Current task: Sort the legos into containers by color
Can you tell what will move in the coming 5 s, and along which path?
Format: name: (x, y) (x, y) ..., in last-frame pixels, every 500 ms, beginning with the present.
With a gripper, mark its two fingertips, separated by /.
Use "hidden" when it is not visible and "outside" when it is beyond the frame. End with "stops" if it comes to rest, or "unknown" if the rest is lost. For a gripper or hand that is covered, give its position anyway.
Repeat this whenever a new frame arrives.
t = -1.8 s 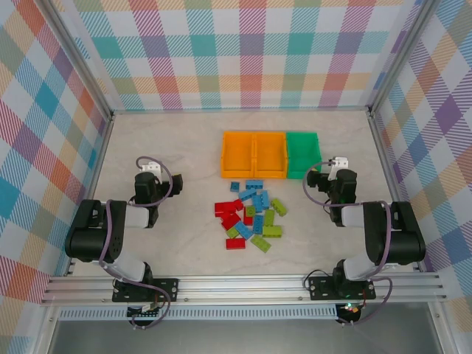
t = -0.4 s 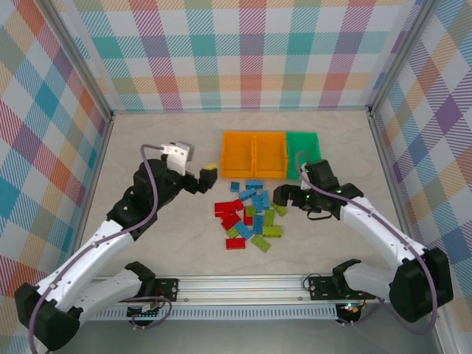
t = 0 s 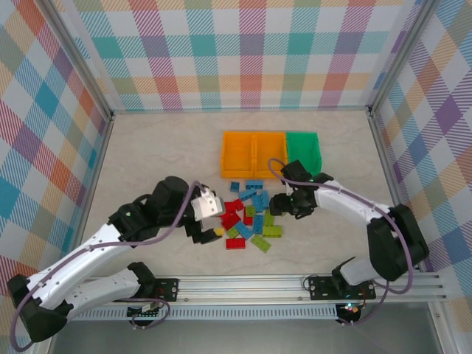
narrow green lego brick: hidden (279, 207) hidden hidden hidden (298, 156) stops
small blue lego brick: (235, 187) (235, 187) (235, 187) (235, 187) (235, 187) (235, 187) hidden hidden hidden hidden (232, 156)
robot's left gripper: (214, 198)/(222, 228) (217, 208)/(221, 239) (212, 197)/(221, 228) (208, 191)/(220, 220) (209, 188)/(223, 216) (212, 174)/(233, 176) (226, 188)/(241, 186) (230, 188)/(238, 187) (236, 165)/(243, 165) (234, 144)/(243, 144) (230, 145)/(243, 144)
robot's right gripper: (275, 211)/(294, 211) (280, 210)/(284, 209) (296, 163)/(301, 164) (298, 149)/(304, 150) (301, 142)/(312, 144) (290, 196)/(306, 197) (282, 209)/(298, 212) (279, 202)/(296, 206) (280, 194)/(299, 199) stops

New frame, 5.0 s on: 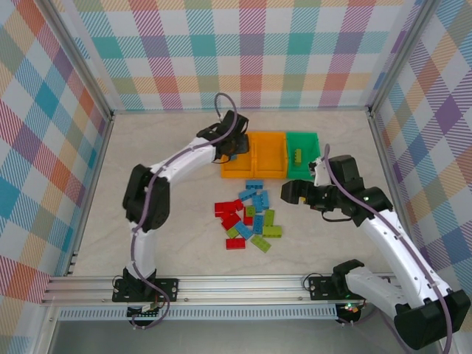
small red lego brick: (238, 204) (238, 204) hidden hidden hidden hidden (262, 158) stops
robot's left gripper: (231, 145)/(243, 144) (192, 152)/(213, 164) (197, 196)/(209, 225) (202, 195)/(212, 226) (205, 199)/(213, 229) (206, 198)/(214, 228) (206, 198)/(214, 228) (212, 176)/(230, 197) (234, 182)/(248, 190) (242, 190)/(252, 195) (245, 193)/(249, 195)
robot's right gripper: (281, 194)/(300, 198) (243, 204)/(260, 200) (236, 205)/(246, 201) (237, 205)/(242, 203) (240, 189)/(245, 187) (271, 151)/(277, 151) (265, 147)/(274, 148) (270, 176)/(286, 175) (279, 199)/(299, 197) stops

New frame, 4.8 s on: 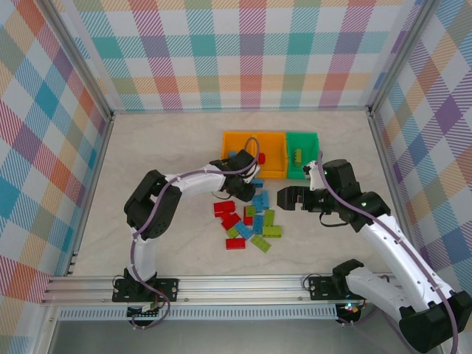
small green lego brick: (250, 211) (250, 211) (250, 211) hidden hidden hidden hidden hidden hidden (306, 167) (306, 167)
robot's left gripper: (244, 193)/(249, 195) (244, 171)/(248, 173) (235, 143)/(242, 145) (233, 144)/(243, 146) (229, 166)/(238, 182) (220, 198)/(221, 230) (217, 199)/(218, 231) (218, 197)/(220, 229) (213, 176)/(225, 205) (209, 174)/(224, 200) (214, 154)/(239, 163)
robot's right gripper: (277, 198)/(298, 198) (279, 196)/(300, 197) (281, 194)/(303, 196) (281, 194)/(303, 197) (275, 202)/(295, 206) (246, 210)/(269, 210) (247, 211)/(259, 210) (259, 194)/(266, 194) (302, 153)/(309, 155) (298, 150)/(310, 155) (289, 175)/(308, 180)

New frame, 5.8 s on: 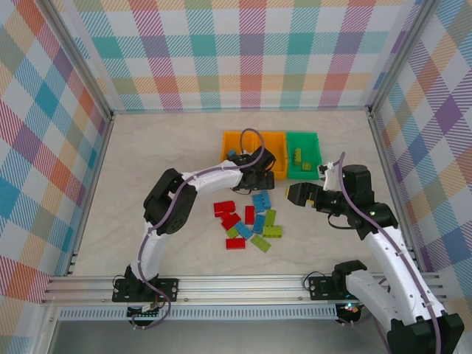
green lego brick: (272, 232) (272, 232) (272, 232) (272, 232) (272, 232) (272, 232) (273, 230) (273, 226) hidden (304, 152) (303, 152)
robot's left gripper: (242, 184)/(266, 182) (247, 182)/(262, 181) (237, 156)/(253, 155) (227, 140)/(246, 137) (222, 142)/(244, 141) (215, 175)/(229, 202) (220, 200)/(222, 231) stops
robot's right gripper: (287, 192)/(304, 196) (287, 192)/(305, 196) (289, 192)/(306, 197) (292, 194)/(311, 199) (290, 194)/(308, 201) (267, 220)/(292, 220) (261, 229)/(283, 231) (266, 227)/(282, 229) (294, 179)/(308, 184) (301, 141)/(319, 149) (293, 140)/(314, 149)

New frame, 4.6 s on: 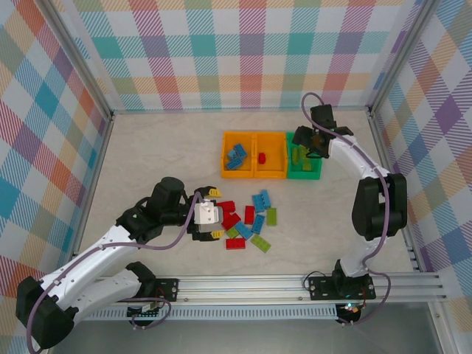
narrow blue lego brick: (266, 199) (266, 199) hidden hidden hidden hidden hidden hidden (238, 153) stops
robot's left gripper: (221, 198)/(223, 230) (221, 193)/(226, 223) (247, 169)/(268, 172) (265, 202)/(279, 200) (262, 198)/(274, 198) (265, 197)/(271, 197) (251, 152)/(257, 152) (237, 142)/(244, 142) (233, 141)/(242, 142) (204, 183)/(212, 193) (203, 200)/(210, 226)
robot's right gripper: (300, 139)/(319, 148) (290, 146)/(310, 155) (293, 189)/(313, 194) (294, 193)/(315, 200) (295, 194)/(316, 201) (296, 196)/(317, 202) (298, 196)/(320, 203) (298, 196)/(320, 203) (292, 200)/(312, 207) (255, 218)/(271, 217) (243, 209)/(257, 209)

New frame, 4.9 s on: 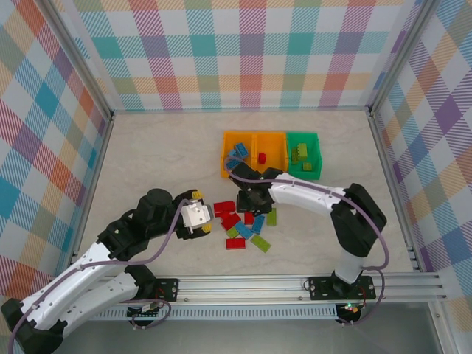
red lego brick: (249, 215) (249, 215) (248, 214) (247, 213) (258, 190) (273, 155) (271, 152) stops
robot's left gripper: (203, 198)/(211, 222) (204, 199)/(210, 229) (204, 199)/(210, 231) (204, 200)/(210, 231) (205, 201)/(211, 232) (204, 198)/(211, 229) (201, 189)/(214, 217) (238, 171)/(260, 180) (248, 203)/(267, 201) (249, 206)/(258, 204) (248, 201)/(254, 200)
robot's right gripper: (244, 208)/(257, 208) (245, 212)/(255, 212) (242, 210)/(252, 211) (241, 210)/(249, 211) (249, 192)/(256, 193) (272, 140)/(281, 142) (268, 139)/(284, 141) (288, 176)/(313, 176) (294, 192)/(319, 191) (293, 194)/(318, 193) (288, 197)/(311, 196)

